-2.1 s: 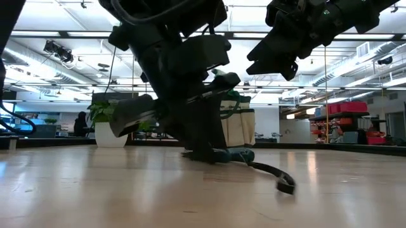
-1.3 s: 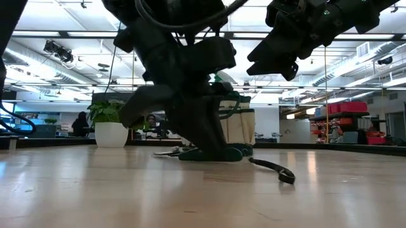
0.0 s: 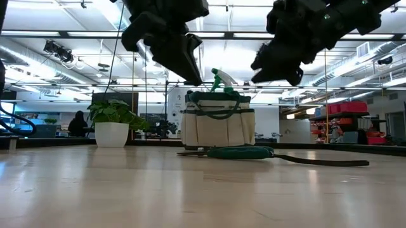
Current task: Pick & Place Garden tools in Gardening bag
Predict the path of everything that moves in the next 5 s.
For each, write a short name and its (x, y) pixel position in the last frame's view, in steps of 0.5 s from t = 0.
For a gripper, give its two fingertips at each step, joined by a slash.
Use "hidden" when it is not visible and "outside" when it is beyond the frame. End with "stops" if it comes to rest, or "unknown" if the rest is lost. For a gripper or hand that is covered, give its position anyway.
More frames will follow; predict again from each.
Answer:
green-handled pruning shears: (230, 153) (230, 153) (231, 153) (232, 153) (232, 152) (230, 151) (235, 116) (245, 64) (251, 37) hidden hidden
robot's left gripper: (200, 84)/(199, 85) (191, 90)/(190, 90) (186, 93)/(184, 93) (185, 94)/(183, 94) (185, 94)/(183, 94) (185, 94)/(183, 94) (187, 92)/(186, 92) (207, 77)/(206, 77) (225, 4)/(225, 2) outside outside
robot's right gripper: (251, 69)/(252, 82) (238, 126)/(242, 129) (238, 155)/(242, 153) (245, 157)/(248, 156) (246, 157)/(249, 156) (245, 156)/(245, 156) (245, 124)/(246, 124) (254, 70)/(254, 70) (257, 21)/(257, 22) outside outside

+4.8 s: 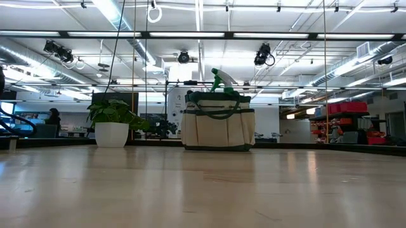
green-handled pruning shears: hidden hidden hidden hidden hidden hidden hidden hidden hidden (200, 1) (205, 13)
robot's left gripper: outside outside outside outside outside outside outside outside outside outside (208, 27)/(209, 25)

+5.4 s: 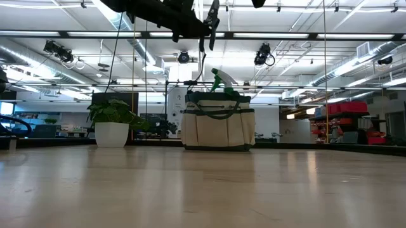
green-handled pruning shears: (210, 24) (206, 24) (214, 41) (212, 36) (210, 43) (210, 58) (207, 67) (206, 72) (204, 85) (202, 97) (201, 99)
robot's left gripper: (210, 32)/(212, 31) (206, 33)/(207, 31) (214, 49)/(215, 48) (209, 42)/(211, 41) (210, 48)/(212, 46) (209, 64)/(210, 63) (207, 74)/(209, 73) (205, 80)/(206, 79) (207, 91)/(209, 90) (202, 103)/(204, 103) (199, 107)/(203, 107)

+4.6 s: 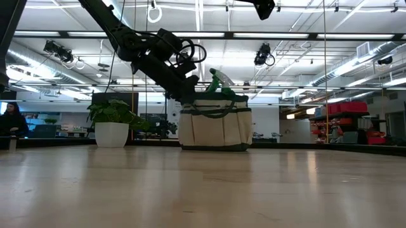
robot's left gripper: (201, 105)/(203, 105) (199, 107)/(203, 107) (200, 98)/(203, 98) (188, 79)/(191, 78) (172, 69)/(173, 66) (138, 66)/(135, 59) (116, 78)/(113, 72) (107, 97)/(103, 93) (107, 96)/(103, 92) (108, 65)/(104, 58) (109, 53)/(105, 45)
robot's right gripper: outside outside outside outside/(223, 3) (220, 24)/(221, 29) (257, 42)/(257, 48) (285, 51)/(284, 56) (287, 70)/(287, 74) (287, 70)/(287, 74) (292, 60)/(291, 64) (302, 51)/(301, 57)

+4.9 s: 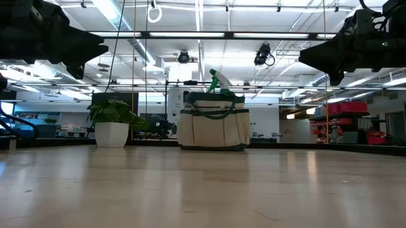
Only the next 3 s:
robot's right gripper: (298, 54)/(298, 59) (313, 41)/(311, 47) (315, 35)/(313, 41) stops

